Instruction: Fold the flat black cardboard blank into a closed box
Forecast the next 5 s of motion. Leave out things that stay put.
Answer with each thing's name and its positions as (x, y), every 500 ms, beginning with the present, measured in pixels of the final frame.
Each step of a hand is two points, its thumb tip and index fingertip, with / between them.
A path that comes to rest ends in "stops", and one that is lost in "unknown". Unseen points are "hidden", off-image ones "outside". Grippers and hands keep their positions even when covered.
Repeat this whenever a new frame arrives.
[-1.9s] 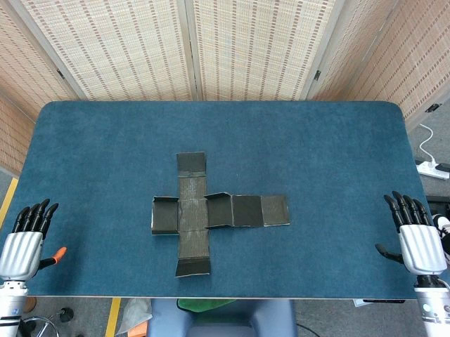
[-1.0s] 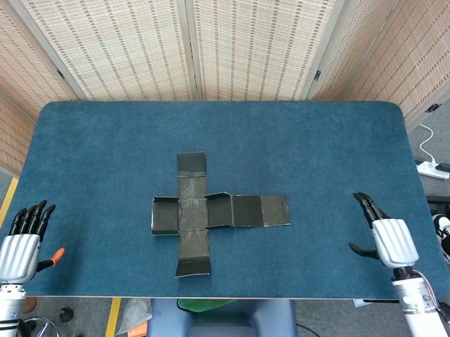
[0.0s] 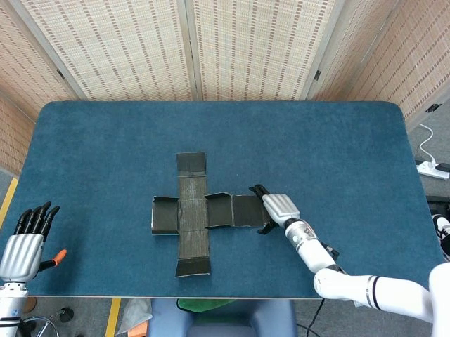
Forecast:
black cardboard box: (207, 213) (207, 213) (205, 213) (202, 215) (200, 217) (199, 217) (198, 223) (198, 222) (195, 220) (191, 218) (186, 214)
left robot hand: (66, 251)/(58, 207) (66, 252)/(59, 208) (72, 246)/(66, 203) (98, 226)/(98, 187) (130, 217)/(138, 179) (143, 226)/(155, 185) (159, 232)/(169, 190) (171, 240)/(179, 197) (174, 248)/(180, 205) (176, 249)/(176, 213) (171, 246)/(170, 211)
right robot hand: (258, 232)/(250, 188) (251, 231)/(243, 189) (246, 228)/(238, 191) (241, 227)/(233, 192) (239, 226)/(230, 192) (237, 225)/(228, 191) (222, 222)/(211, 193) (205, 217)/(193, 195) (194, 218)/(179, 199) (190, 217)/(168, 194) (205, 212)/(184, 186)

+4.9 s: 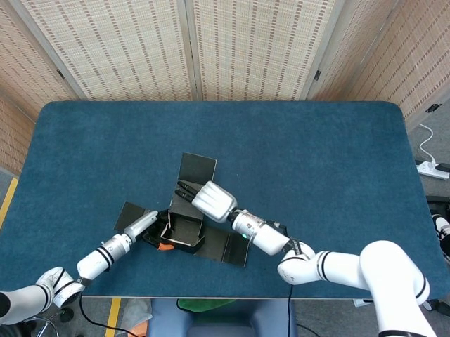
black cardboard box: (188, 216) (179, 207) (172, 197) (166, 189) (163, 190) (169, 193) (185, 208) (185, 211) (186, 213) stops
left robot hand: (173, 247)/(173, 212) (164, 240)/(156, 206) (159, 231)/(151, 201) (156, 225)/(147, 198) (157, 232)/(149, 199) (164, 234)/(157, 198) (176, 246)/(173, 211) (177, 249)/(175, 212) (178, 251)/(176, 214) stops
right robot hand: (196, 213)/(175, 192) (242, 207)/(217, 166) (232, 211)/(218, 165) (217, 212)/(209, 166) (188, 209)/(168, 171) (184, 218)/(158, 194) (190, 232)/(167, 216) (192, 239)/(172, 225) (193, 244)/(175, 232) (192, 246)/(176, 234) (194, 247)/(181, 236)

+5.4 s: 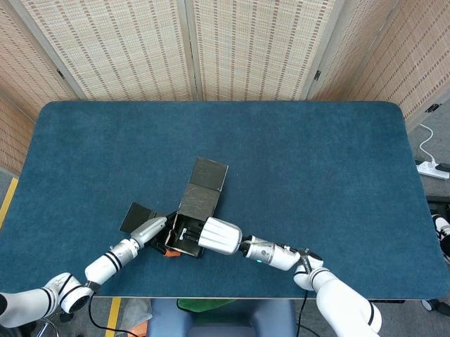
left robot hand: (180, 254)/(179, 213) (180, 251)/(177, 212) (181, 250)/(177, 212) (181, 249)/(176, 211) (181, 248)/(176, 211) (180, 248)/(175, 210) (179, 247)/(173, 210) (176, 247)/(174, 205) (167, 246)/(169, 201) (156, 241)/(157, 195) (152, 239)/(151, 191)
right robot hand: (195, 247)/(183, 236) (198, 244)/(186, 231) (201, 242)/(186, 229) (202, 244)/(193, 232) (202, 244)/(193, 233) (200, 245)/(193, 234) (200, 243)/(193, 232) (202, 239)/(185, 224) (216, 238)/(190, 209) (227, 246)/(219, 202) (212, 248)/(216, 205)

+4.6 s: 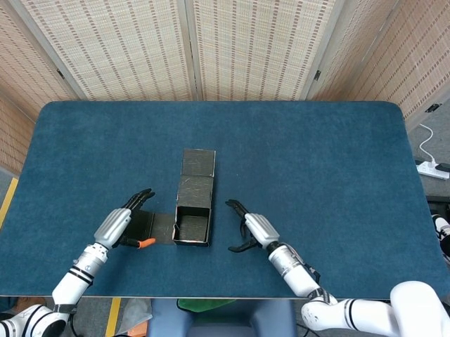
black cardboard box: (186, 207) (185, 207) (181, 198) (178, 181) (182, 175) (190, 186) (188, 194) (187, 197) stops
left robot hand: (155, 240)/(155, 193) (151, 239)/(150, 191) (148, 234)/(142, 187) (161, 256)/(163, 226) (165, 250)/(167, 228) (159, 222)/(159, 198) (162, 222)/(172, 202) (168, 225)/(179, 212) (173, 228)/(184, 220) (174, 232)/(186, 223) (173, 234)/(186, 225)
right robot hand: (229, 249)/(226, 202) (207, 248)/(214, 206) (196, 236)/(207, 200) (191, 219)/(206, 183) (194, 215)/(210, 178) (202, 230)/(215, 190) (199, 239)/(210, 199) (197, 242)/(208, 201) (201, 240)/(209, 200) stops

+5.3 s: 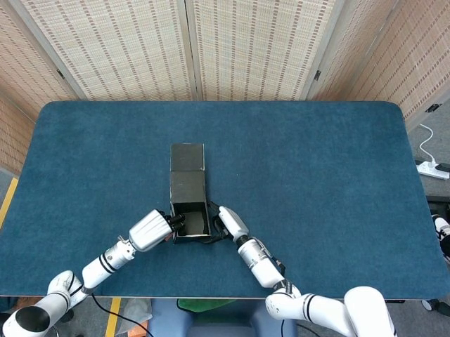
black cardboard box: (189, 198) (190, 193) (186, 198) (187, 200) (191, 202) (195, 203) (194, 203) (194, 201) (195, 197) (195, 203) (188, 222)
left robot hand: (172, 234)/(184, 225) (169, 234)/(183, 213) (161, 232)/(175, 204) (161, 238)/(168, 198) (166, 244)/(171, 201) (174, 245)/(176, 202) (178, 245)/(176, 204) (182, 242)/(176, 204) (184, 241)/(176, 203) (184, 240)/(177, 201) (177, 238)/(174, 201)
right robot hand: (201, 242)/(209, 202) (200, 237)/(210, 198) (198, 240)/(203, 195) (203, 248)/(207, 203) (214, 234)/(219, 185) (223, 212)/(231, 160) (226, 212)/(234, 161) (231, 212)/(238, 169) (223, 205)/(231, 169) (202, 204)/(208, 168) (182, 223)/(181, 193)

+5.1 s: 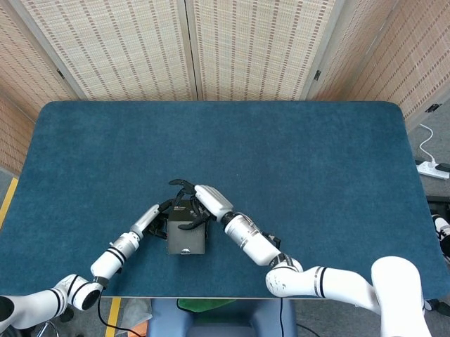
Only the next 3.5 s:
black cardboard box: (186, 225) (186, 225) (190, 224) (191, 219) stops
left robot hand: (176, 237)/(174, 201) (175, 237)/(172, 199) (170, 240)/(170, 196) (150, 234)/(152, 190) (141, 230)/(142, 185) (122, 229)/(120, 185) (89, 235)/(79, 191) (74, 246)/(60, 201)
right robot hand: (179, 227)/(176, 198) (192, 234)/(179, 194) (194, 235)/(179, 199) (196, 234)/(182, 212) (197, 231)/(187, 217) (221, 219)/(209, 197) (292, 219)/(287, 182) (352, 234)/(359, 189)

